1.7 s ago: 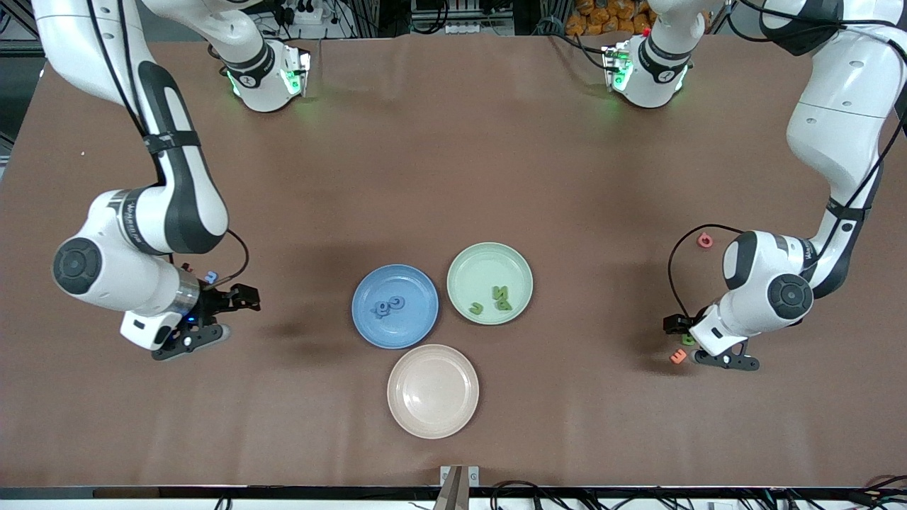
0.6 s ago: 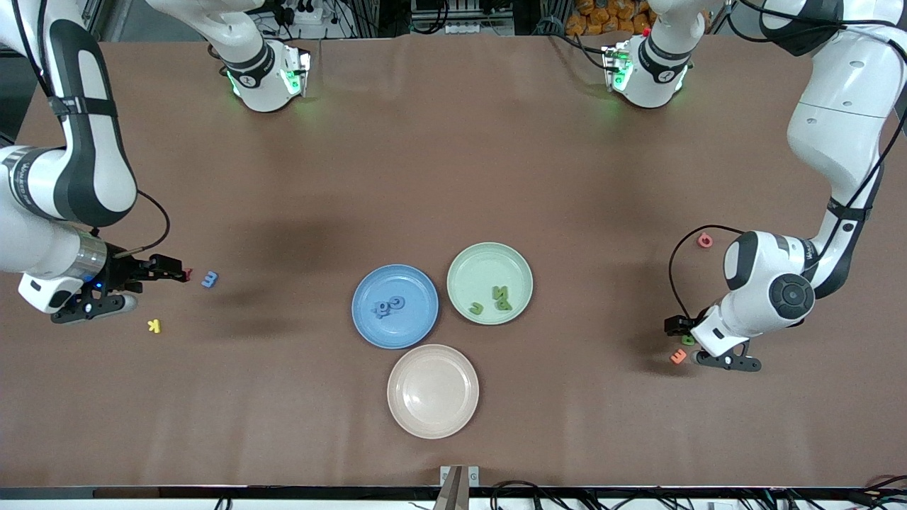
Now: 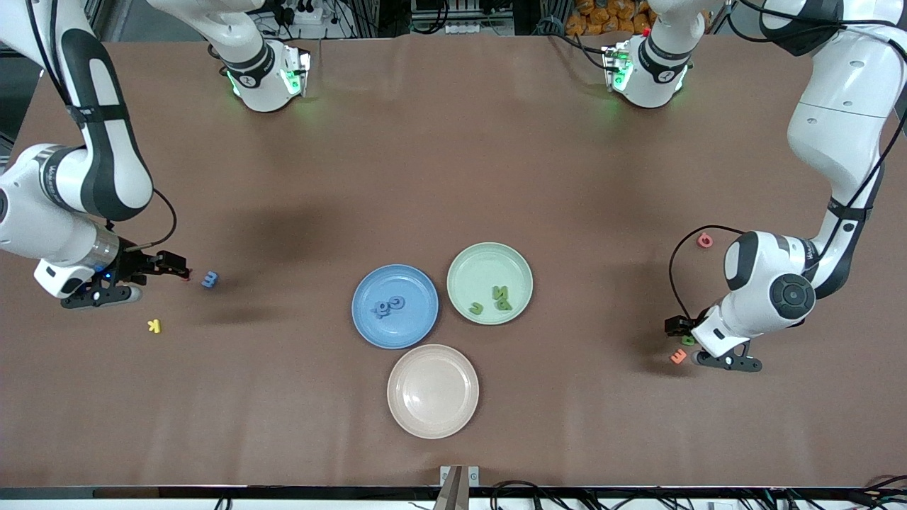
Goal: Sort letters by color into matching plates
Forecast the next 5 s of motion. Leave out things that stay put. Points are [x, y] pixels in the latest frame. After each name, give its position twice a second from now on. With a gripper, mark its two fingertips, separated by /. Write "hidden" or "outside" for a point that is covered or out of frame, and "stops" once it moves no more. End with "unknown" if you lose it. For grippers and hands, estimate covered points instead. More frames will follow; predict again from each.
blue letter E: [210, 279] [210, 279] [210, 279] [210, 279] [210, 279] [210, 279] [210, 279] [210, 279] [214, 286] [222, 296] [246, 311]
green letter B: [687, 339] [687, 339] [687, 339] [680, 342] [660, 342] [611, 330] [559, 312] [507, 293] [505, 291] [510, 290] [517, 288]
robot's left gripper: [671, 334]/[708, 339] [671, 334]/[709, 339] [675, 340]/[690, 338] [675, 340]/[686, 340] [657, 342]/[667, 340] [608, 329]/[618, 326] [545, 304]/[555, 301] [511, 285]/[521, 281] [501, 285]/[528, 275] [531, 297]/[569, 286] [595, 315]/[636, 306]
robot's right gripper: [147, 281]/[186, 275] [157, 270]/[194, 269] [185, 271]/[219, 276] [193, 271]/[225, 281] [196, 271]/[227, 283] [201, 273]/[225, 282] [203, 274]/[221, 281] [207, 277]/[216, 281] [208, 278]/[217, 281] [217, 295]/[227, 295] [239, 312]/[250, 310]

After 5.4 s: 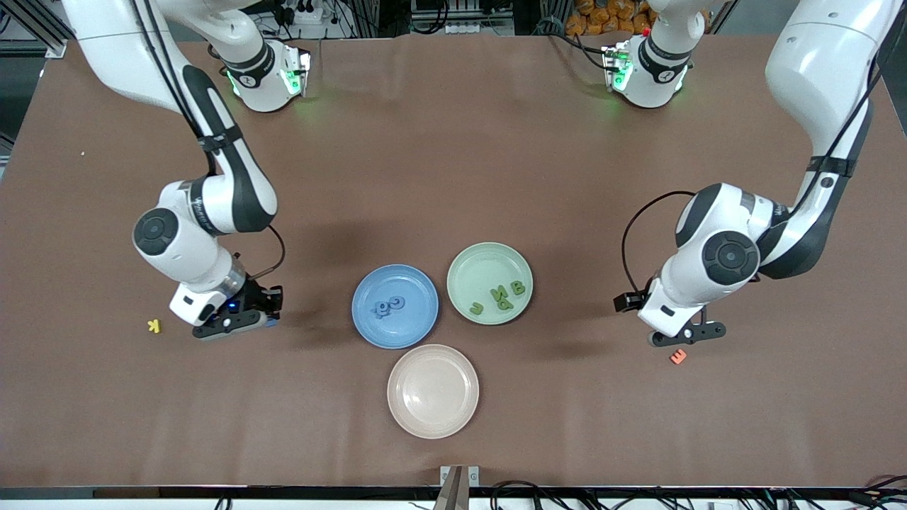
blue letter E: [271, 317] [330, 315] hidden hidden hidden hidden hidden [401, 323] stops
robot's left gripper: [624, 309]/[665, 302] [632, 297]/[674, 290] [635, 291]/[676, 284] [645, 281]/[686, 276] [668, 273]/[709, 270] [700, 286]/[744, 280] [755, 289]/[805, 281] [745, 285]/[801, 278] [758, 258]/[814, 253] [775, 216]/[836, 217] [795, 179]/[861, 178]
robot's right gripper: [264, 319]/[276, 316] [316, 324]/[327, 320] [368, 326]/[378, 320] [389, 323]/[399, 317] [387, 323]/[407, 312] [366, 333]/[401, 313] [273, 347]/[312, 326] [176, 327]/[220, 306] [88, 285]/[140, 269] [48, 238]/[105, 231] [44, 208]/[101, 206]

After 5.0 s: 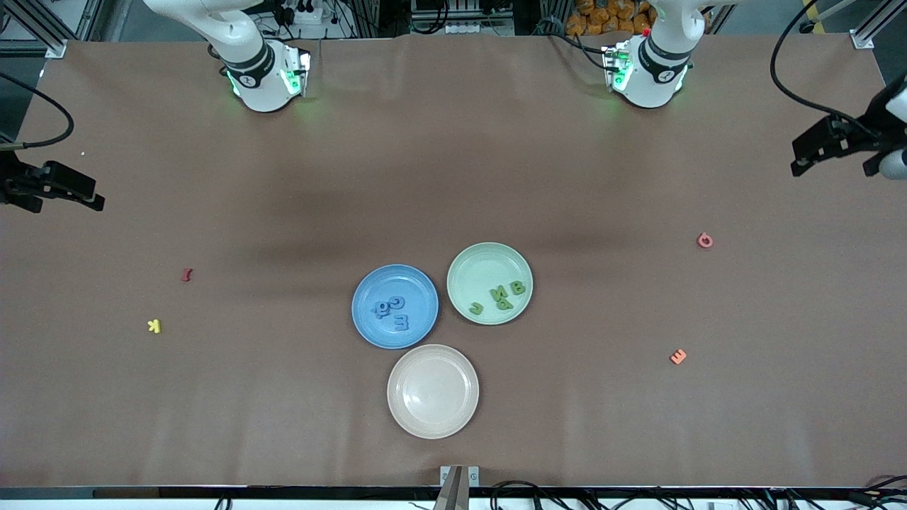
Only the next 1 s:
robot's left gripper: [794, 175]/[860, 174] [779, 162]/[842, 161] [776, 170]/[837, 171]
robot's right gripper: [45, 208]/[102, 206] [69, 211]/[126, 209] [78, 212]/[135, 209]

